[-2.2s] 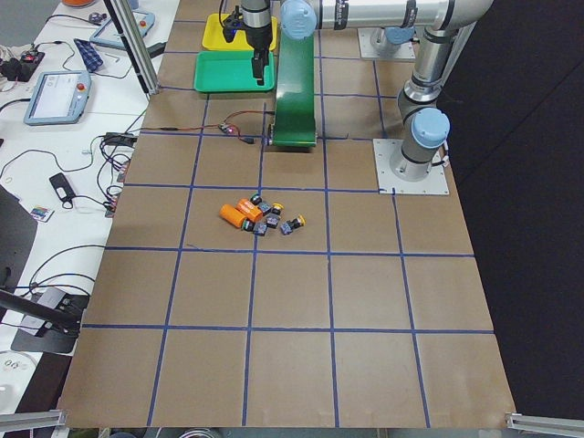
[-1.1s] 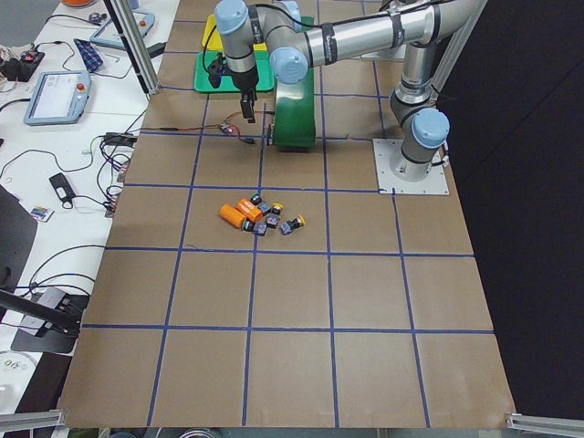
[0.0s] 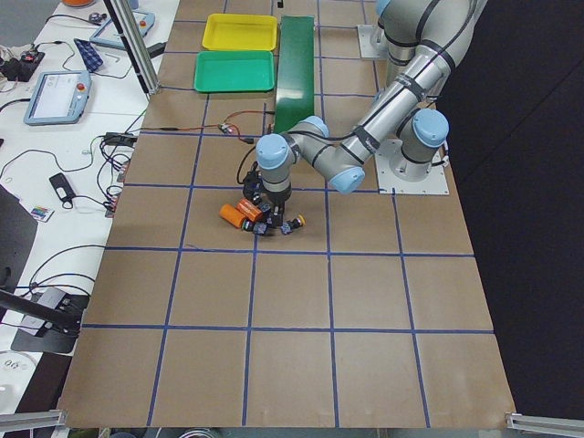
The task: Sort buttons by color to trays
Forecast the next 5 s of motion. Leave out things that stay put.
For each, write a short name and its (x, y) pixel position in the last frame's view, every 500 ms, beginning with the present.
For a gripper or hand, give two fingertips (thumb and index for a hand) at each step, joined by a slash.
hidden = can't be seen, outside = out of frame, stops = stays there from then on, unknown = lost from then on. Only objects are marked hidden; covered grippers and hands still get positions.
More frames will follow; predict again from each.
yellow push button: (292, 224) (292, 223) (293, 222) (287, 203) (274, 167) (273, 146) (281, 135) (287, 125) (287, 121) hidden hidden
robot's left gripper: (279, 222)/(283, 199) (286, 233)/(288, 211) (288, 233)/(290, 214) (288, 220)/(289, 209) (271, 180)/(273, 170) (268, 138)/(270, 129) (278, 129)/(281, 120) (283, 130)/(287, 119) (271, 140)/(275, 120) (266, 186)/(273, 163) (265, 217)/(277, 196)

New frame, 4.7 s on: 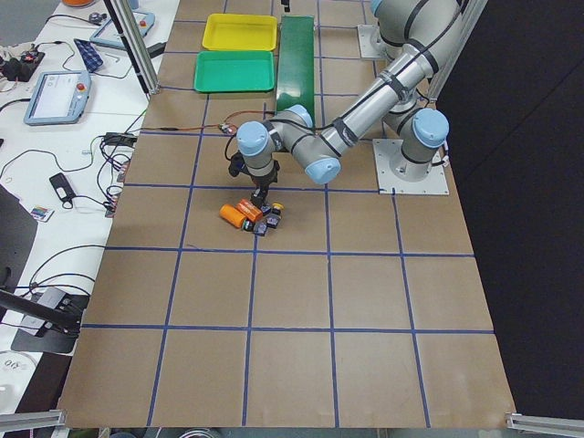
yellow push button: (274, 216) (274, 216) (274, 216) (274, 216) (274, 216) (274, 216) (278, 179) (282, 142) (286, 115) stops
robot's left gripper: (264, 201)/(274, 180) (268, 222)/(279, 201) (271, 227)/(280, 204) (271, 225)/(280, 203) (272, 226)/(280, 203) (272, 225)/(280, 204) (276, 204)/(281, 185) (283, 150)/(284, 133) (291, 124)/(290, 108) (292, 124)/(291, 109) (286, 123)/(285, 105)
robot's right gripper: (289, 12)/outside (289, 12)/outside (289, 13)/outside (289, 16)/(293, 2) (290, 16)/(294, 3) (290, 17)/(294, 4) (290, 19)/(294, 6) (291, 20)/(295, 7) (293, 22)/(297, 9) stops

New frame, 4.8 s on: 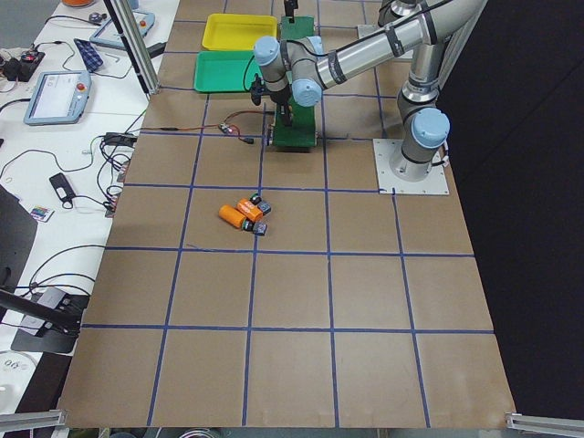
yellow push button: hidden (289, 83) (289, 80) (289, 77) (289, 74) (289, 72) (289, 69) (289, 67) hidden hidden hidden
yellow push button: (286, 118) (285, 116) (285, 113) (285, 110) (285, 106) (285, 103) (285, 100) (286, 98) hidden hidden hidden
orange cylinder: (233, 215) (233, 215) (233, 215) (233, 215) (233, 216) (233, 217) (234, 214) (239, 205) (259, 167) (280, 129) (290, 114)
robot's left gripper: (289, 125)/(289, 108) (280, 123)/(279, 104) (250, 156)/(253, 135) (216, 201)/(226, 179) (220, 225)/(231, 202) (224, 230)/(235, 208) (229, 229)/(238, 212) (232, 214)/(240, 202) (239, 157)/(249, 148) (275, 125)/(286, 119) (287, 121)/(298, 116)
robot's right gripper: (293, 23)/(297, 10) (294, 24)/(297, 11) (294, 24)/(297, 11) (294, 24)/(297, 11) (294, 24)/(297, 10) (293, 24)/(296, 10) (288, 22)/(292, 8) (284, 17)/(289, 4) (280, 25)/(284, 13) (282, 33)/(284, 20) (288, 47)/(288, 34)

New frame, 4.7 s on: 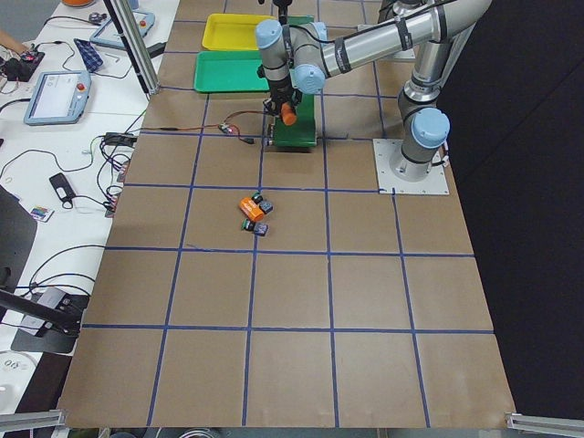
yellow push button: hidden hidden hidden hidden (276, 39) (254, 39) (228, 39) stops
orange cylinder: (288, 113) (291, 114) (293, 115) hidden hidden hidden (296, 99) (296, 97) (296, 94) (297, 91) hidden
orange cylinder with white print: (251, 209) (251, 209) (251, 209) (251, 209) (251, 209) (252, 209) (253, 210) (265, 182) (278, 151) (291, 120) (295, 117)
robot's left gripper: (283, 121)/(294, 115) (287, 123)/(299, 118) (280, 123)/(300, 117) (271, 142)/(290, 127) (246, 189)/(263, 170) (240, 209)/(255, 189) (242, 214)/(256, 195) (243, 209)/(252, 199) (254, 168)/(262, 158) (282, 120)/(292, 113) (295, 117)/(305, 110)
robot's right gripper: (285, 38)/(286, 25) (289, 51)/(289, 39) (289, 58)/(289, 46) (288, 57)/(288, 50) (275, 46)/(276, 41) (233, 28)/(235, 22) (225, 25)/(228, 18) (247, 6)/outside (268, 25)/(282, 16) (271, 42)/(288, 35) (274, 47)/(292, 41)

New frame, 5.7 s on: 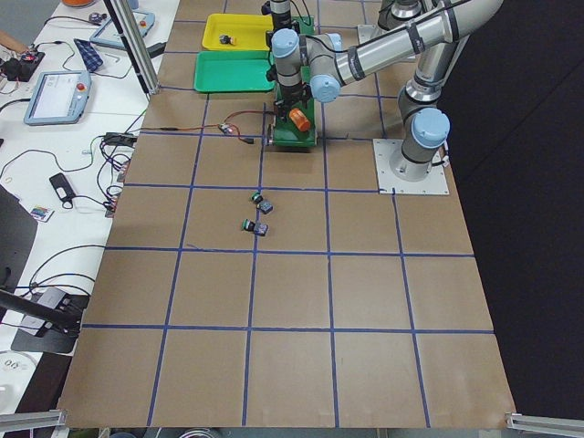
yellow push button: hidden hidden hidden (271, 41) (246, 37) (241, 36) stops
orange cylinder: hidden hidden hidden (297, 73) (297, 70) (297, 67) (297, 64) (297, 62) (297, 59) (297, 56) hidden
orange cylinder with white print: (299, 120) (299, 116) (299, 112) (299, 109) (299, 106) (298, 103) (296, 101) (296, 97) (297, 94) (297, 91) (297, 88)
green push button: (262, 203) (262, 203) (262, 203) (262, 203) (262, 203) (262, 203) (262, 203) (262, 203) (263, 203) (264, 203) (273, 172)
human hand: (25, 53)/(30, 51) (25, 53)/(30, 51) (25, 53)/(30, 51) (25, 53)/(30, 51) (25, 53)/(30, 51) (19, 53)/(26, 51) (13, 53)/(21, 51) stops
robot's left gripper: (287, 121)/(304, 109) (259, 134)/(277, 119) (245, 177)/(254, 157) (246, 198)/(249, 177) (250, 205)/(250, 183) (235, 207)/(233, 185) (248, 203)/(241, 183) (260, 209)/(251, 190) (267, 213)/(258, 194) (267, 212)/(259, 194) (268, 187)/(262, 170)
robot's right gripper: (277, 55)/(294, 47) (281, 58)/(296, 51) (283, 58)/(292, 53) (267, 42)/(275, 38) (242, 26)/(249, 21) (241, 15)/(253, 5) outside (271, 2)/outside stops

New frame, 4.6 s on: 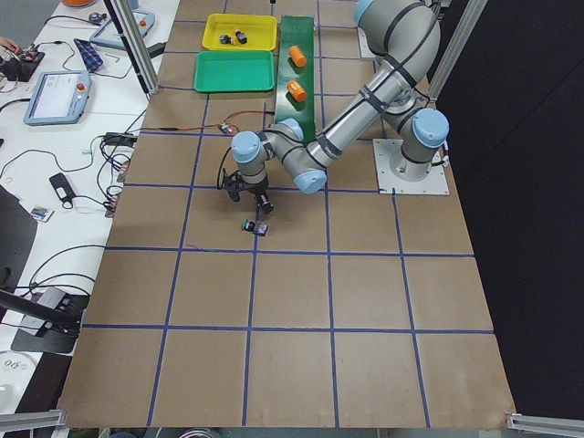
orange cylinder: (297, 56) hidden hidden hidden hidden hidden (297, 39) (297, 37) (297, 34) (297, 31) (297, 29)
orange cylinder with white print: (297, 90) (297, 87) (297, 84) (297, 81) (297, 78) (297, 75) (297, 72) (297, 69) (297, 66) (297, 63) hidden
green push button: (264, 203) (274, 167) (284, 131) (288, 115) (287, 115) (287, 112) (287, 108) (287, 105) (287, 101) (287, 98) hidden
green push button: (255, 227) (255, 227) (255, 227) (255, 227) (255, 227) (255, 227) (255, 227) (256, 222) (257, 217) (258, 212) (269, 181)
robot's left gripper: (267, 211)/(259, 194) (268, 179)/(262, 162) (283, 132)/(282, 116) (290, 120)/(290, 104) (285, 119)/(285, 102) (266, 153)/(264, 132) (247, 200)/(249, 177) (244, 236)/(250, 213) (258, 241)/(262, 225) (264, 221)/(266, 211) (280, 166)/(282, 156)

